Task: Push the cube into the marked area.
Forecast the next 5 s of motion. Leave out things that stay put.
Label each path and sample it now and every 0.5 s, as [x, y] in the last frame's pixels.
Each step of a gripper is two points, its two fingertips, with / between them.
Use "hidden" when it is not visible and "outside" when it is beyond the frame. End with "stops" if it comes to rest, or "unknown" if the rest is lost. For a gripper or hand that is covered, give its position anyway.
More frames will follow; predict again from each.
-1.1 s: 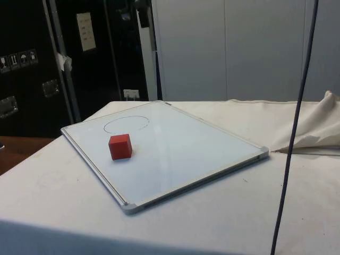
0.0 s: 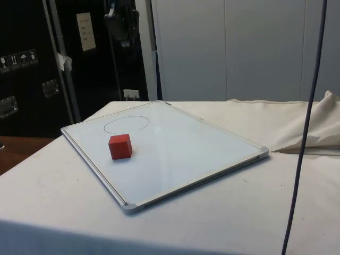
red cube: [121, 147] [121, 147] [121, 147] [121, 147] [121, 147] [121, 146] [121, 146] [121, 146] [121, 144] [121, 141] [118, 138]
black robot gripper: [131, 61]/[132, 59] [117, 84]/[118, 83] [103, 108]/[104, 106] [104, 131]/[105, 129] [110, 149]/[110, 147] [113, 158]/[114, 157] [114, 160]/[115, 159] [116, 158]/[117, 156] [121, 152]/[122, 151] [123, 150]/[124, 148] [115, 145]/[116, 143]

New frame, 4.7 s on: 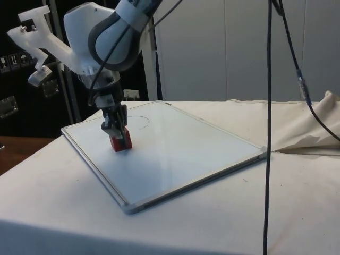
red cube: [121, 139] [116, 137] [117, 133] [124, 128] [130, 124] [128, 122] [124, 120] stops
black robot gripper: [123, 147]/[124, 146] [110, 143]/[112, 142] [112, 138]/[113, 136] [121, 133]/[122, 131] [131, 128]/[132, 126] [134, 122]/[135, 121] [133, 118]/[134, 116] [132, 111]/[133, 110] [125, 109]/[126, 108] [118, 105]/[119, 103] [112, 94]/[113, 92]

